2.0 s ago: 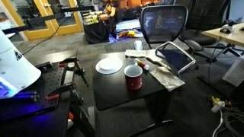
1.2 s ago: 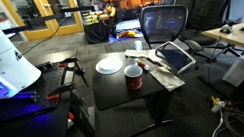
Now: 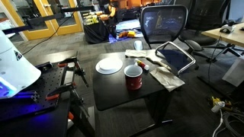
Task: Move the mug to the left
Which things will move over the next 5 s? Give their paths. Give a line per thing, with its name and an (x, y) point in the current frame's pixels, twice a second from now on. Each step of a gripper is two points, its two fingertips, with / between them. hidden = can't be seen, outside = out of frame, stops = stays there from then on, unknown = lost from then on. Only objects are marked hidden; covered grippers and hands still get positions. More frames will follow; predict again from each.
gripper: (108, 14)/(104, 10) (110, 33)/(106, 28) (110, 36)/(106, 30) (114, 40)/(109, 35) (123, 52)/(116, 46) (126, 61)/(119, 54) (127, 68)/(121, 60) (129, 72)/(122, 63) (130, 73)/(125, 66) (129, 72)/(128, 70) (128, 70)/(127, 69)

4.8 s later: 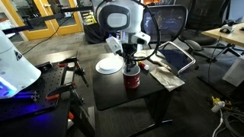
red mug with white interior: (131, 76) (130, 71) (132, 62) (133, 61) stops
gripper: (128, 71)/(128, 70) (127, 66)/(126, 66) (129, 59)/(128, 58) (131, 53)/(130, 53) (130, 51)/(129, 51) (129, 55)/(129, 55) (128, 56)/(127, 56) (128, 56)/(128, 55) (130, 55)/(129, 54) (130, 55)/(129, 54) (133, 54)/(127, 50)

